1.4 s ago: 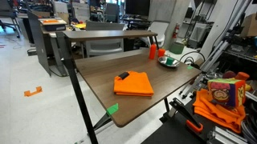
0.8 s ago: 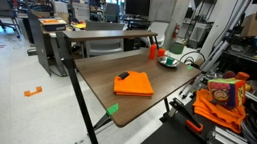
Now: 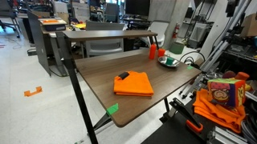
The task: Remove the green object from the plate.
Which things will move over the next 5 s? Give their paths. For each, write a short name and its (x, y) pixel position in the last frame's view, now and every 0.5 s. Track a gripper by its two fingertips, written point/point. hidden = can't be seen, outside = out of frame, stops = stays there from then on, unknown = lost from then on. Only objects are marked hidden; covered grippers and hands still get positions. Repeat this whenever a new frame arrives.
green block: (170, 61) (170, 61) (170, 61) (170, 61) (170, 61) (170, 61) (172, 62) (179, 63) (187, 64) (191, 66) (190, 67)
black robot gripper: (227, 13)/(231, 16) (196, 30)/(205, 34) (182, 43)/(194, 46) (174, 49)/(186, 51) (168, 56)/(179, 56) (166, 60)/(175, 60) (169, 63)/(175, 61) (177, 64)/(183, 62) (184, 65)/(190, 63) (191, 64)/(198, 62) (197, 59)/(205, 57)

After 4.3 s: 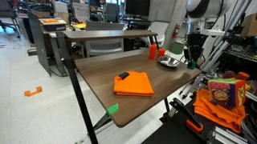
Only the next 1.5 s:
green block: (192, 65) (190, 67) (189, 68) (188, 69)
black robot gripper: (190, 66)/(195, 64) (195, 61)/(202, 59) (201, 55)/(209, 54) (205, 52)/(214, 50)

